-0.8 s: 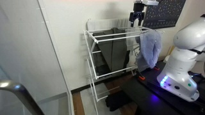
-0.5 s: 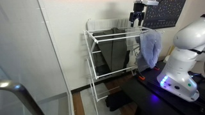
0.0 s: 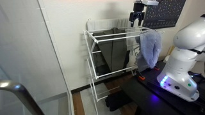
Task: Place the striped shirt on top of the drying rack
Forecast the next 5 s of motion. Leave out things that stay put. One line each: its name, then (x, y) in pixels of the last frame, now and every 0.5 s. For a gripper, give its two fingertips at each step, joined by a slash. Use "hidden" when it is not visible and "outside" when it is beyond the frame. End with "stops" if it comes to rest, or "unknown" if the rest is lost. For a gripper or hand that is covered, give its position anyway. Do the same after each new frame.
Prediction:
blue striped shirt: (149, 49) (149, 49) (149, 49) (149, 49) (149, 49) (150, 49) (150, 49) (151, 49) (151, 47) (149, 44) (148, 39)
gripper: (138, 26)/(132, 27) (140, 25)/(133, 26) (147, 25)/(140, 26) (150, 29)/(143, 30) (151, 32)/(143, 33) (152, 36)/(144, 37) (153, 38)/(146, 39) (151, 39)/(149, 39) (149, 36)/(148, 36) (146, 27)/(145, 28) (144, 19)/(143, 20)

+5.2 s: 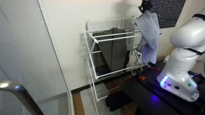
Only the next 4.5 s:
blue striped shirt: (148, 36) (150, 31) (149, 32) (148, 33) (147, 34) (146, 35) stops
gripper: (144, 16)/(143, 16) (142, 8)/(141, 8) (140, 11)/(139, 11) (136, 17)/(135, 17) (133, 18)/(132, 18) (129, 21)/(128, 21) (128, 26)/(127, 26) (129, 25)/(126, 25) (129, 24)/(122, 24) (128, 17)/(121, 17)

